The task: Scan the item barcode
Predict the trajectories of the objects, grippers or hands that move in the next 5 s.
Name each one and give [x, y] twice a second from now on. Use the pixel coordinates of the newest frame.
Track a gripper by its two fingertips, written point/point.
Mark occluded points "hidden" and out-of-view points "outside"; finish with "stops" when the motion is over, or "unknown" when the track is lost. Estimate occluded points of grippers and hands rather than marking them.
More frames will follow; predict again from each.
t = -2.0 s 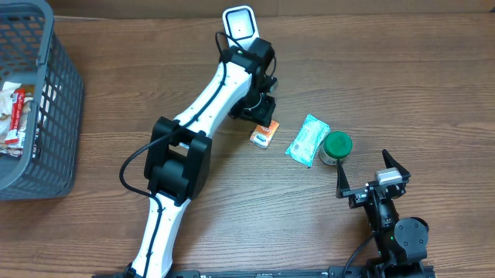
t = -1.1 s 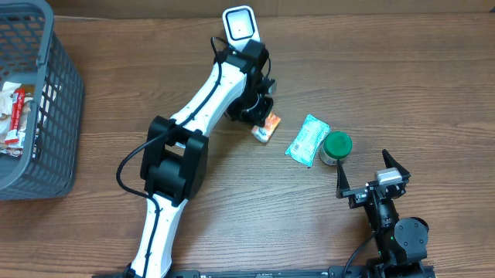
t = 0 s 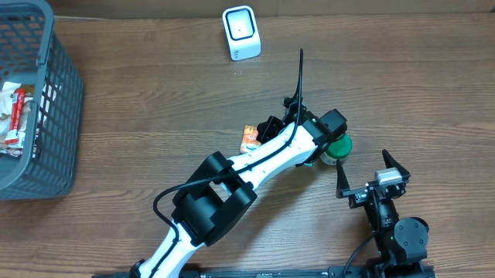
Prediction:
beige printed snack pouch: [9, 120] [9, 120] [9, 120] [9, 120] [9, 120] [9, 120] [9, 120] [9, 120] [10, 115] [6, 100] hidden
red stick sachet: [15, 116] [15, 116] [15, 116] [15, 116] [15, 116] [15, 116] hidden hidden hidden [5, 100] hidden
robot's left gripper: [259, 128]/[259, 128] [237, 86]/[237, 86] outside outside outside/[37, 107] [10, 125]/[49, 115] [16, 129]/[53, 120] [33, 126]/[34, 126] [31, 125]/[32, 124] [6, 105]/[7, 104] outside

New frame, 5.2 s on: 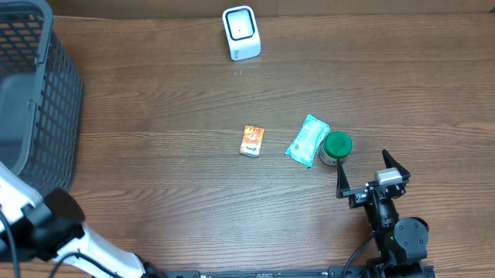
beige printed snack pouch: hidden [68, 62] [161, 86] [178, 110] [195, 134] [208, 154] stops
red stick sachet: hidden [60, 69] [155, 83] [175, 105] [194, 127] [210, 144] stops
robot's left gripper: outside [65, 62]/[66, 62] [163, 86]/[165, 86] [213, 133]/[214, 133] [212, 152]/[220, 152] [204, 155]/[226, 154] [206, 115]/[233, 113] [133, 105]/[172, 96] [119, 107]/[158, 95] stops
robot's right gripper: [339, 162]/[382, 151] [339, 162]/[382, 151] [339, 162]/[382, 151] [339, 162]/[382, 151] [339, 162]/[382, 151] [339, 162]/[382, 151] [339, 162]/[382, 151] [339, 162]/[382, 151] [339, 162]/[382, 151] [337, 162]/[378, 151] [365, 155]/[405, 149]

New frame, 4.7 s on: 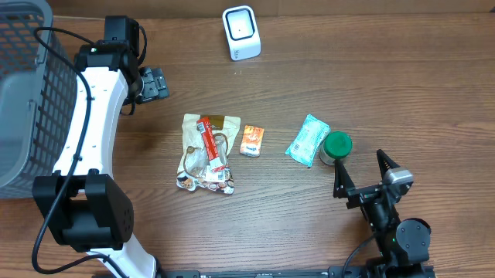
robot's right gripper: [338, 160]/[377, 151] [397, 146]/[442, 145] [397, 108]/[449, 117] [360, 103]/[375, 107] [281, 112]/[296, 115] [235, 136]/[250, 135] [236, 136]/[249, 136] [242, 141]/[254, 141] [256, 144]/[266, 143] [253, 144]/[262, 142] [253, 144]/[262, 142]

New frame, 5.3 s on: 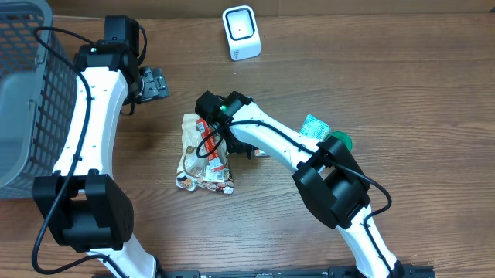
small orange tissue pack: [259, 141] [259, 141] [261, 142] [263, 140] [263, 132] [251, 121] [242, 133] [243, 136] [249, 136] [253, 134] [248, 132]
robot's right gripper: [252, 144]/[262, 142] [252, 144]/[262, 142] [254, 149]/[265, 146] [259, 146]/[266, 145] [262, 130]/[263, 130] [250, 117]/[250, 117] [240, 136]/[240, 136] [242, 137]/[242, 137] [248, 136]/[250, 136] [255, 133]/[255, 133] [249, 130]/[249, 130]

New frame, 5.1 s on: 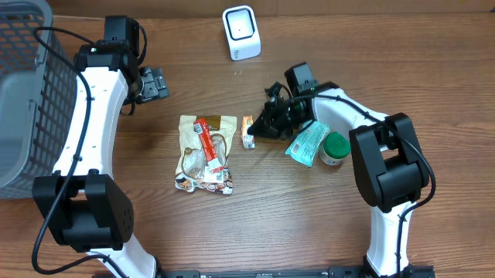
small orange tissue pack: [247, 132] [247, 133] [242, 135] [242, 135] hidden hidden [247, 113] [253, 119] [260, 129] [252, 138] [247, 140]
robot's right gripper: [250, 133]/[250, 133] [247, 134]/[256, 139] [255, 117]/[269, 122] [236, 122]/[250, 123] [233, 129]/[247, 130] [233, 133]/[245, 133] [241, 133]/[241, 133] [259, 93]/[259, 93] [264, 129]/[264, 129] [253, 135]/[253, 135] [250, 136]/[251, 136]

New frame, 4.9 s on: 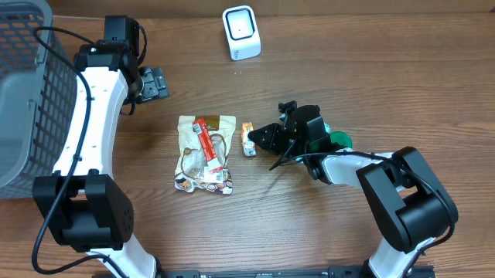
small orange tissue pack: [248, 139] [241, 144] [239, 145] [239, 145] hidden hidden hidden hidden hidden hidden [258, 109]
robot's right gripper: [251, 136]/[251, 136] [249, 136]/[253, 138] [245, 135]/[249, 137] [226, 134]/[233, 135] [226, 141]/[237, 140] [232, 145]/[241, 144] [242, 146]/[250, 144] [253, 149]/[260, 146] [254, 151]/[262, 148] [258, 148]/[258, 148] [257, 108]/[257, 108]

